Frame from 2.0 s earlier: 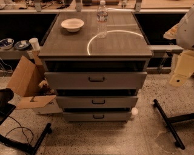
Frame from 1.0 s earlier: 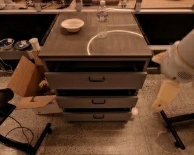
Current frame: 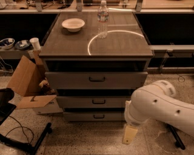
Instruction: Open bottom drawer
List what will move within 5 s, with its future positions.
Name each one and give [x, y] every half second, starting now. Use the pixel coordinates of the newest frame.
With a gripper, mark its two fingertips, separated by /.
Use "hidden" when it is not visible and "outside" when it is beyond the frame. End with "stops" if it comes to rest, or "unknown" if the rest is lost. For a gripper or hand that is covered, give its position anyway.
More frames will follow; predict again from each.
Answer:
robot gripper with yellow fingers: [126, 102]/[125, 143] [124, 104]/[122, 144] [114, 111]/[113, 147] [111, 114]/[110, 146] [112, 113]/[111, 143] [114, 111]/[113, 139] [117, 108]/[116, 134] [116, 107]/[116, 132] [115, 107]/[114, 131] [115, 110]/[114, 129] [116, 115]/[116, 126]

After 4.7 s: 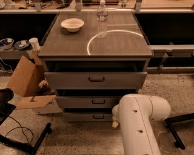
gray drawer with black handle: [97, 115] [97, 118] [97, 119] [97, 119] [97, 118] [97, 118] [97, 118] [97, 118] [97, 119] [97, 120] [97, 124]
robot gripper with yellow fingers: [115, 112]/[114, 127] [117, 117]/[116, 126] [118, 119]/[118, 125] [120, 119]/[120, 124] [122, 119]/[122, 124] [122, 119]/[122, 124] [122, 116]/[121, 126] [122, 111]/[120, 130] [122, 115]/[121, 135] [123, 123]/[123, 138] [124, 130]/[124, 136]

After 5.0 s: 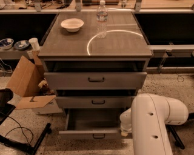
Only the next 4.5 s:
gray drawer with black handle: [97, 124] [97, 125] [97, 127] [97, 128] [97, 128] [97, 128] [97, 129] [97, 131] [97, 135] [97, 138]
robot gripper with yellow fingers: [124, 130]/[124, 136] [125, 132]/[125, 138] [126, 137]/[126, 143] [126, 137]/[127, 143] [127, 136]/[126, 144] [128, 134]/[127, 149] [129, 137]/[128, 154] [131, 143]/[129, 154] [132, 149]/[131, 154] [132, 153]/[132, 154]

